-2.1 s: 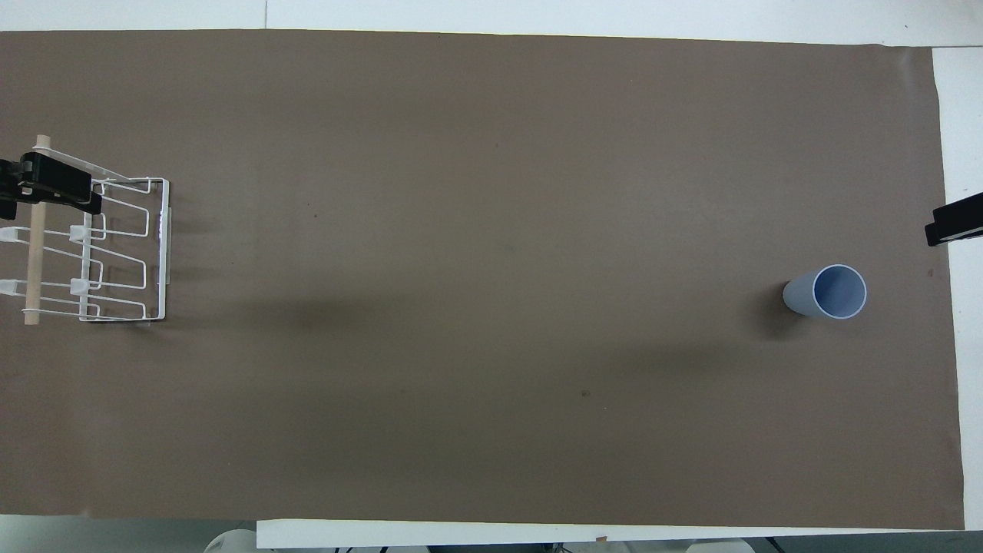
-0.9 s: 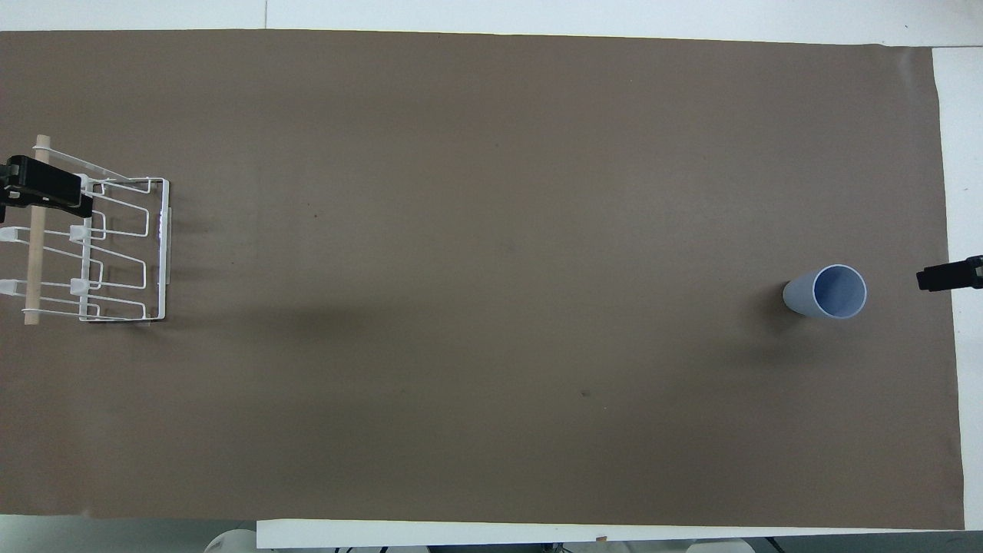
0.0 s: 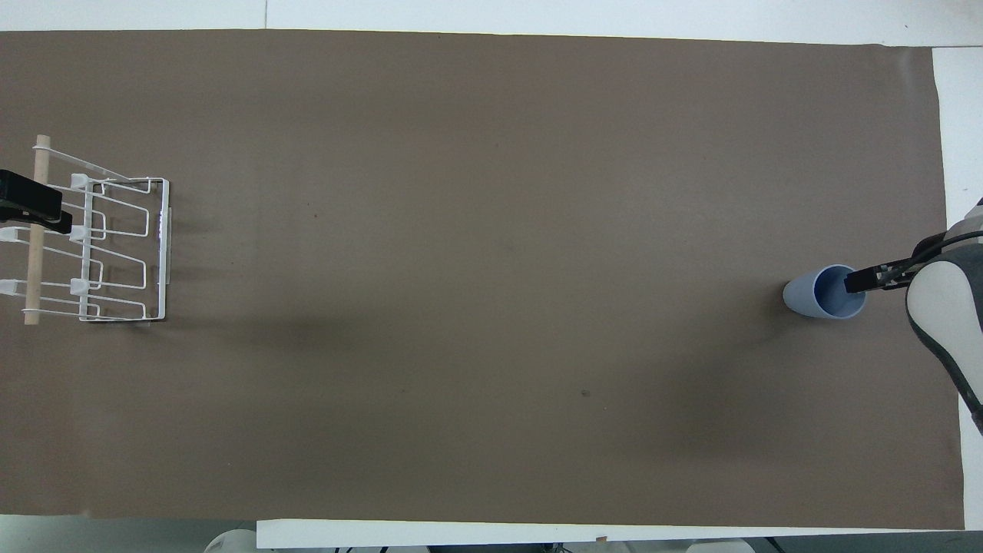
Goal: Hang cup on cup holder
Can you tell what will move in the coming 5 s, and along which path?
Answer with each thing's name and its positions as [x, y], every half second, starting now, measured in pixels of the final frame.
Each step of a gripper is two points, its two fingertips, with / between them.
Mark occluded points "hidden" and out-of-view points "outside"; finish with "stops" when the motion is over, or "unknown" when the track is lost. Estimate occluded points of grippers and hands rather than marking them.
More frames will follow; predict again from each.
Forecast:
blue plastic cup: [825, 292] [825, 293] [823, 301] [808, 289] [741, 250] [557, 222] [489, 224] [458, 242] [451, 250] [444, 257] [428, 259]
robot's left gripper: [61, 223]/outside [64, 228]/outside [64, 229]/outside [85, 206]/[10, 243] [214, 194]/[164, 262] [330, 190]/[313, 274] [403, 191]/[399, 268] [445, 190]/[441, 260] [452, 224]/[442, 291] [447, 235]/[437, 289] [437, 237]/[423, 290]
robot's right gripper: [899, 277]/[850, 285] [880, 289]/[837, 299] [848, 296]/[844, 297] [842, 289]/[839, 290] [759, 252]/[757, 252] [579, 234]/[577, 233] [516, 240]/[514, 239] [487, 257]/[485, 256] [473, 267]/[471, 266] [467, 274]/[464, 272] [476, 272]/[458, 258]

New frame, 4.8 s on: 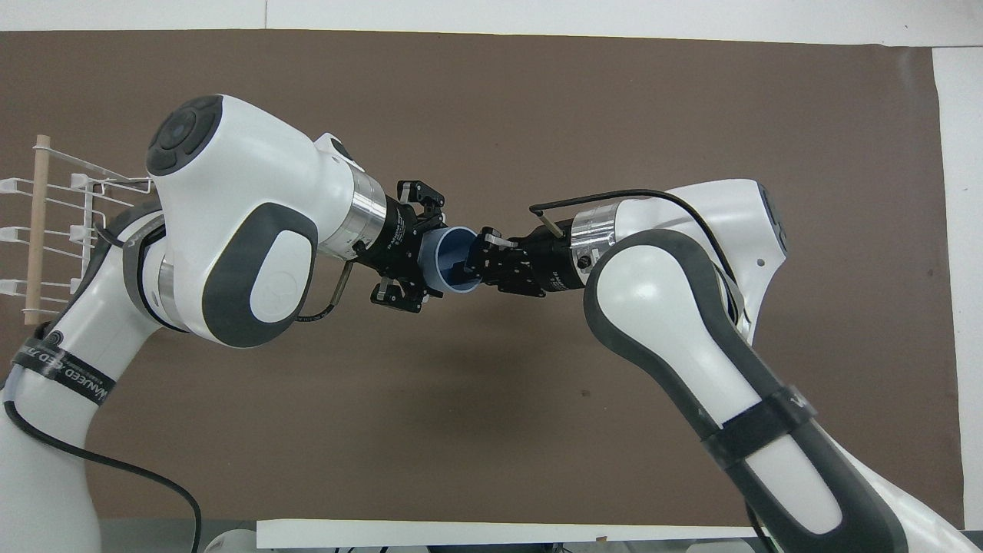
blue plastic cup: [442, 258] [405, 260] [295, 244] hidden [61, 183] [46, 179] [28, 181] [36, 181] [41, 175] [68, 178] [108, 194]
robot's left gripper: [447, 235]/[436, 289] [409, 236]/[396, 288] [286, 216]/[270, 265] [143, 210]/[130, 262] [70, 172]/[65, 227] [44, 152]/[39, 210] [20, 159]/[15, 215] [30, 161]/[24, 215] [32, 154]/[27, 207] [58, 155]/[51, 206] [33, 130]/[35, 197]
robot's right gripper: [467, 274]/[462, 271] [539, 256]/[500, 229] [751, 223]/[690, 212] [977, 239]/[889, 232] outside/[920, 232] outside/[913, 253] outside/[908, 258] stops

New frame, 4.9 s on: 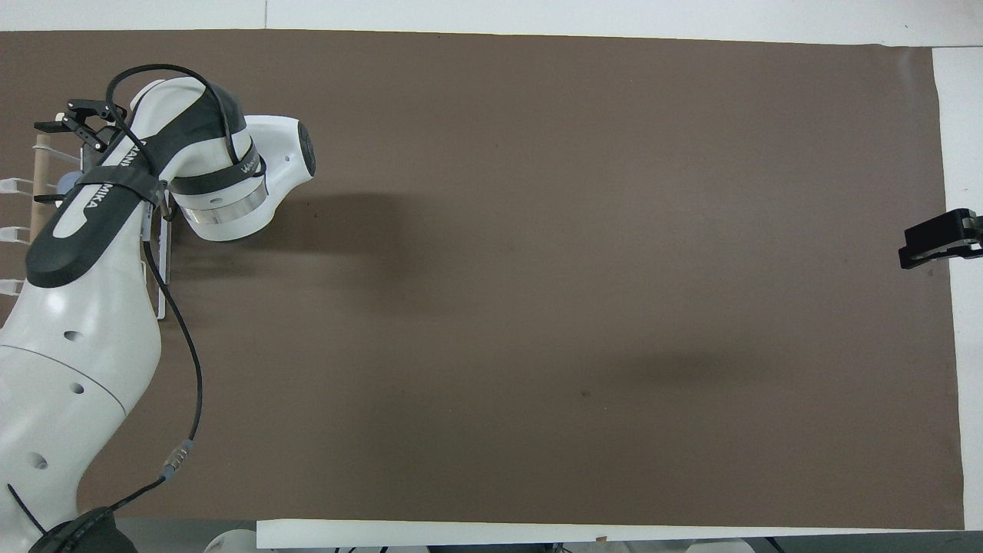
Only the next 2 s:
robot's left gripper: [36, 131]/[37, 197] [0, 138]/outside [44, 156]/[0, 216] [43, 190]/outside [29, 223]/outside

